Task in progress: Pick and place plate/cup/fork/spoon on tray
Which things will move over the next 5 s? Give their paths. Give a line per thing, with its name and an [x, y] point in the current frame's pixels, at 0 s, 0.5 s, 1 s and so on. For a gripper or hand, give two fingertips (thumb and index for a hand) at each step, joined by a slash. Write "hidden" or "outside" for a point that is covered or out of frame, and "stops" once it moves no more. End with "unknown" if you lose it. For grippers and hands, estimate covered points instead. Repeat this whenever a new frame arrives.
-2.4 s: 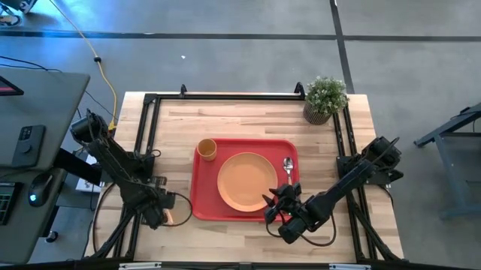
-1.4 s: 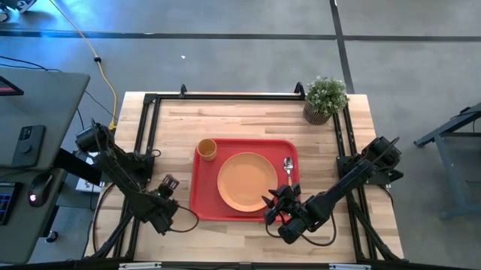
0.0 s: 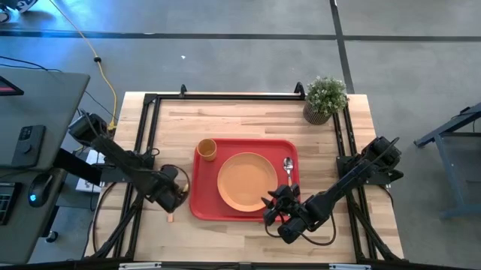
fork with pink handle: [170, 200] [172, 200] [180, 195] [191, 188] [203, 181] [209, 170] [214, 157] [219, 144] [225, 147] hidden [286, 170]
robot's left gripper: [170, 185]/[175, 188] [169, 188]/[174, 191] [179, 187]/[179, 187] [194, 180]/[194, 181] [204, 180]/[204, 181] [210, 155]/[211, 155] [217, 143]/[218, 143] [218, 140]/[218, 141] [226, 146]/[227, 147] [222, 143]/[224, 145] [201, 145]/[203, 147]
robot's right gripper: [262, 199]/[268, 193] [262, 200]/[267, 195] [260, 197]/[266, 192] [256, 197]/[262, 192] [244, 200]/[249, 193] [237, 173]/[242, 166] [220, 159]/[224, 152] [217, 155]/[219, 147] [218, 153]/[220, 147] [232, 157]/[232, 157] [273, 167]/[273, 167]

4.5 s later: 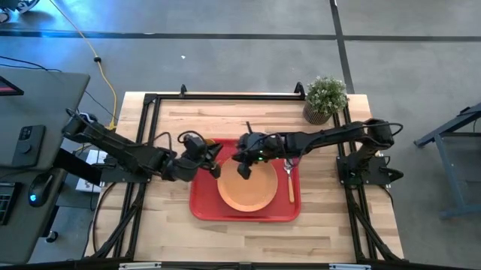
fork with pink handle: hidden [286, 170] [285, 174] [283, 179] [279, 179] [276, 180] stops
robot's left gripper: [222, 143]/[224, 145] [201, 145]/[203, 147] [209, 150]/[209, 150] [209, 149]/[209, 149] [205, 150]/[206, 151] [207, 152]/[207, 153] [207, 152]/[207, 153] [208, 150]/[209, 151] [207, 144]/[208, 144] [207, 147]/[207, 148] [190, 150]/[190, 151]
robot's right gripper: [232, 157]/[232, 157] [273, 167]/[273, 167] [280, 174]/[280, 174] [276, 178]/[278, 176] [280, 172]/[284, 170] [285, 190]/[287, 188] [280, 193]/[281, 192] [279, 191]/[281, 189] [280, 190]/[281, 189] [272, 190]/[274, 187] [253, 187]/[253, 187]

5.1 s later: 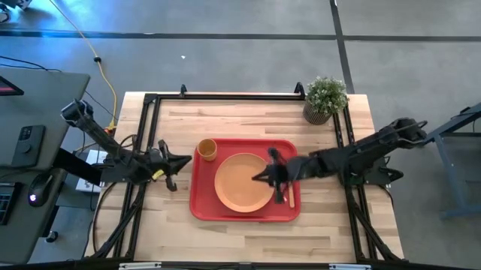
hand on the right: outside outside outside outside [445, 89]/[434, 89] [410, 88]/[400, 97] [408, 34]/[403, 43] [449, 6]/[441, 9] outside outside outside
robot's left gripper: [192, 156]/[192, 157] [191, 159]/[191, 159] [191, 152]/[191, 152] [192, 149]/[192, 149] stops
robot's right gripper: [253, 180]/[253, 180] [271, 157]/[271, 157] [268, 156]/[268, 156] [272, 160]/[272, 160] [280, 164]/[280, 164] [288, 189]/[288, 189] [281, 196]/[281, 196] [276, 194]/[276, 194] [276, 197]/[276, 197] [279, 192]/[279, 192] [281, 197]/[281, 197]

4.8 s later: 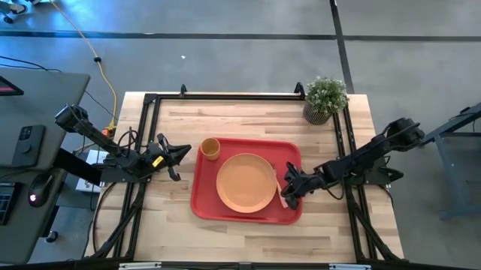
robot's right gripper: [282, 195]/[282, 195] [282, 191]/[282, 191] [282, 192]/[282, 192] [279, 200]/[279, 200] [281, 176]/[281, 176] [271, 172]/[271, 172] [273, 172]/[273, 172] [279, 173]/[279, 173] [274, 169]/[274, 169] [267, 160]/[267, 160] [295, 149]/[295, 149]

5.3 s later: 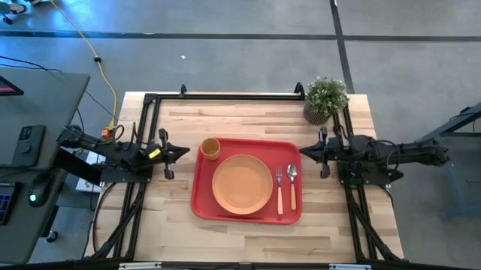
hand on the left: outside outside outside outside outside outside outside outside [1, 223]/[15, 213] [18, 213]/[38, 198] [18, 197]/[38, 181]
robot's left gripper: [190, 149]/[190, 149] [187, 146]/[187, 146] [188, 149]/[188, 149] [192, 161]/[192, 161] [188, 166]/[188, 166] [188, 162]/[188, 162] stops

